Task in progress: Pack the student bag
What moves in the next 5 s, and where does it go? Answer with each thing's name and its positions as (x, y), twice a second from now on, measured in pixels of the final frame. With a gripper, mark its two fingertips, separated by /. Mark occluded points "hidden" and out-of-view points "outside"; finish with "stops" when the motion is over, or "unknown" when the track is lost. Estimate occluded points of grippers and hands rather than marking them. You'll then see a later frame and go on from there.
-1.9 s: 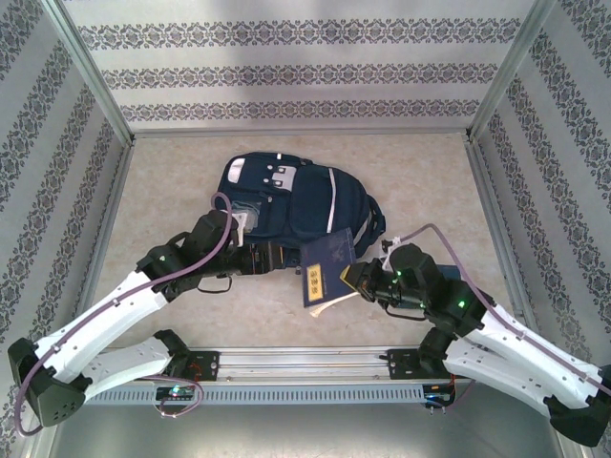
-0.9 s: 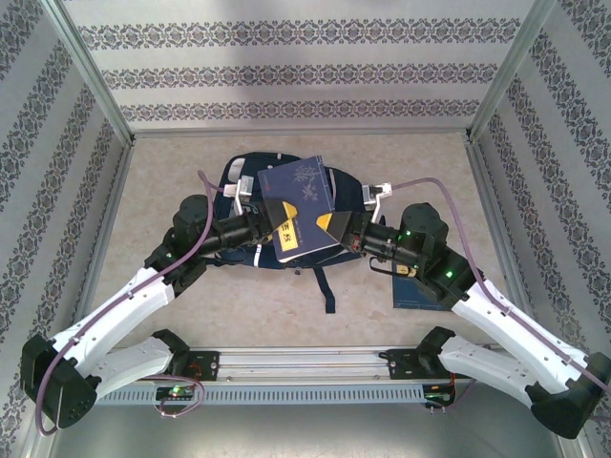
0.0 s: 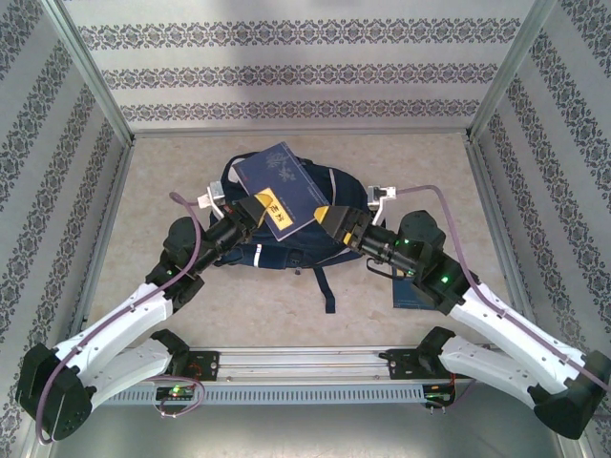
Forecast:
dark navy book with floral cover and yellow label: (283, 191) (269, 180) (270, 182) (313, 182) (415, 194) (415, 213) (410, 216) (411, 216) (383, 218) (356, 220) (334, 221)
robot's left gripper: (270, 200)/(270, 199) (259, 191)/(259, 190) (260, 193)/(260, 192) (261, 204)/(270, 193) (306, 200)/(325, 197) (328, 206)/(342, 205) (337, 208)/(346, 207) (339, 204)/(339, 204) (299, 178)/(299, 178) (288, 181)/(288, 181) (289, 183)/(289, 183)
robot's right gripper: (318, 212)/(329, 221) (294, 199)/(303, 212) (283, 194)/(285, 198) (322, 193)/(323, 194) (417, 205)/(419, 207) (419, 223)/(422, 225) (413, 225)/(415, 227) (414, 226)/(416, 228) (401, 225)/(403, 226) (357, 223)/(358, 225) (329, 223)/(330, 225)

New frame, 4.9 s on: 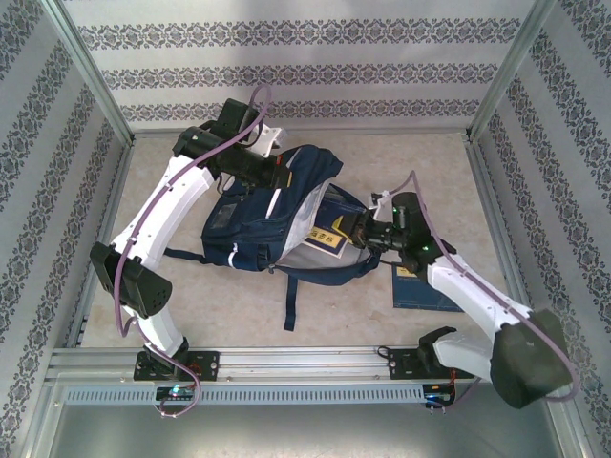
navy blue backpack: (286, 218) (282, 215) (278, 213) (273, 212) (267, 212) (262, 214) stops
blue book with yellow label and barcode: (428, 287) (428, 287) (428, 287) (428, 287) (428, 287) (428, 287) (415, 285) (405, 285) (405, 285) (387, 281) (374, 283)
robot's left gripper: (288, 182)/(289, 182) (290, 184)/(290, 184) (281, 177)/(282, 177) (279, 173)/(279, 173) (279, 180)/(280, 180) (281, 190)/(293, 189) (312, 217)/(328, 217) (338, 258)/(354, 258) (349, 273)/(367, 273) (354, 273)/(371, 273) (340, 273)/(358, 276)
robot's right gripper: (334, 225)/(335, 228) (295, 211)/(298, 214) (265, 191)/(277, 206) (283, 194)/(302, 210) (353, 213)/(382, 226) (406, 262)/(433, 284) (381, 263)/(402, 287) (399, 252)/(424, 276) (422, 265)/(446, 291) (398, 260)/(420, 284) (387, 269)/(410, 291)

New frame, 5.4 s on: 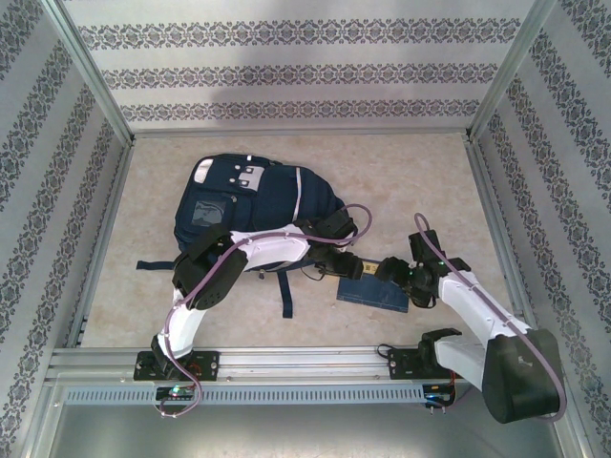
blue book with yellow label and barcode: (373, 283) (366, 282) (360, 282) (358, 281) (355, 281) (352, 280) (341, 252) (329, 222) (318, 206) (316, 192) (316, 190)
robot's left gripper: (340, 273)/(356, 277) (335, 273)/(350, 277) (328, 272)/(344, 276) (312, 257)/(333, 269) (337, 278)/(344, 311) (348, 280)/(350, 302) (352, 279)/(352, 282) (329, 228)/(332, 230) (310, 213)/(312, 213) (303, 193)/(304, 192) (304, 194)/(305, 193)
robot's right gripper: (381, 276)/(407, 293) (382, 277)/(400, 290) (391, 290)/(391, 291) (386, 289)/(387, 289) (384, 288)/(384, 288) (381, 285)/(381, 286) (383, 258)/(398, 273) (400, 231)/(418, 245) (359, 228)/(369, 241) (335, 209)/(338, 224) (337, 193)/(336, 199)

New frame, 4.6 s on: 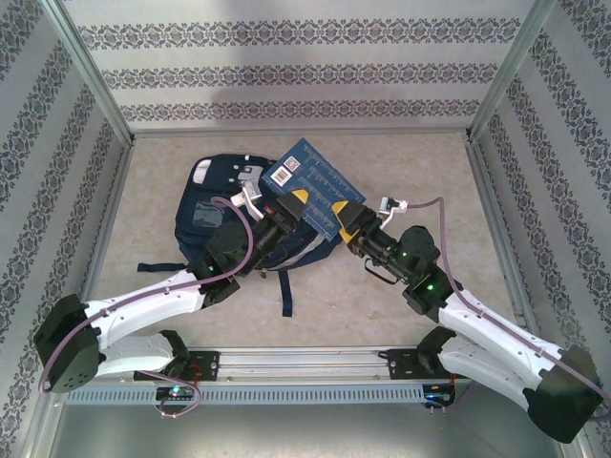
navy blue backpack: (261, 213) (261, 213) (261, 213) (261, 213) (261, 213) (261, 213) (262, 214) (266, 216) (273, 230) (277, 237) (276, 236)
blue book with yellow label and barcode: (316, 190) (316, 190) (331, 193) (379, 194) (391, 193) (391, 211) (391, 215) (381, 219) (349, 231) (329, 239) hidden
robot's left gripper: (304, 194)/(305, 193) (305, 194)/(305, 193) (297, 204)/(308, 196) (262, 192)/(287, 187) (291, 196)/(306, 194) (304, 202)/(309, 201) (305, 202)/(306, 202) (278, 184)/(279, 184) (280, 198)/(281, 198) (282, 198)/(283, 198) (284, 193)/(285, 193)
robot's right gripper: (334, 206)/(336, 219) (336, 194)/(336, 199) (350, 198)/(351, 200) (392, 198)/(393, 200) (405, 197)/(406, 200) (404, 214)/(405, 216) (404, 216)/(405, 218) (393, 218)/(395, 220) (358, 226)/(359, 228) (328, 237)/(330, 239) (268, 229)/(274, 232)

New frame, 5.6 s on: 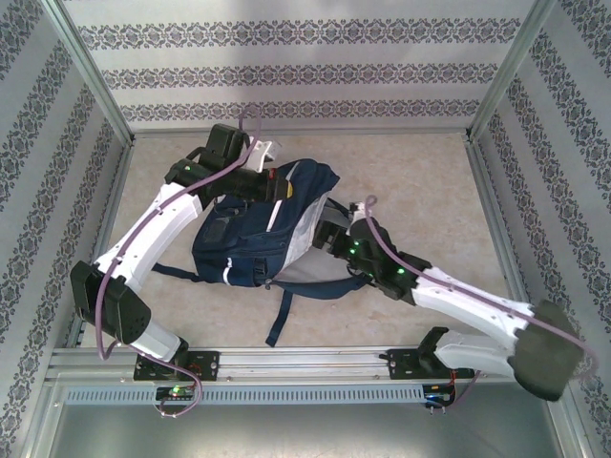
navy blue backpack: (275, 234) (280, 239) (279, 239) (279, 239) (278, 238) (277, 236) (278, 233) (278, 229) (274, 224) (271, 219) (269, 220)
robot's left gripper: (290, 192)/(291, 192) (312, 212)/(313, 212) (320, 215)/(320, 215) (320, 215)/(320, 215) (320, 217)/(320, 217) (315, 212)/(315, 212) (305, 202)/(305, 202) (297, 196)/(297, 195) (292, 192)/(292, 192) (279, 180)/(279, 180) (279, 184)/(279, 184)
robot's right gripper: (309, 226)/(332, 234) (352, 215)/(364, 221) (331, 235)/(339, 240) (329, 240)/(342, 248) (333, 243)/(334, 243) (346, 248)/(347, 249) (352, 252)/(353, 252) (352, 243)/(352, 244) (354, 241)/(355, 241) (346, 235)/(359, 240) (333, 226)/(349, 229)

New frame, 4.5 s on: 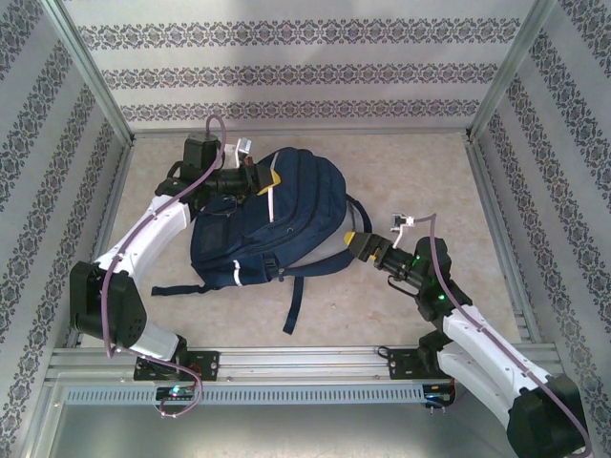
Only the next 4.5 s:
robot's left gripper: (279, 180)/(279, 180) (279, 184)/(280, 184) (307, 189)/(307, 189) (299, 188)/(308, 176) (236, 196)/(249, 184) (221, 216)/(235, 204) (216, 236)/(232, 223) (211, 249)/(228, 236) (209, 251)/(226, 238) (215, 251)/(231, 239)
robot's right gripper: (346, 235)/(359, 240) (332, 227)/(349, 229) (339, 251)/(348, 250) (304, 276)/(323, 272) (295, 275)/(310, 273) (333, 266)/(340, 266) (285, 276)/(307, 270) (320, 265)/(331, 265) (317, 265)/(332, 262) (316, 288)/(329, 277)

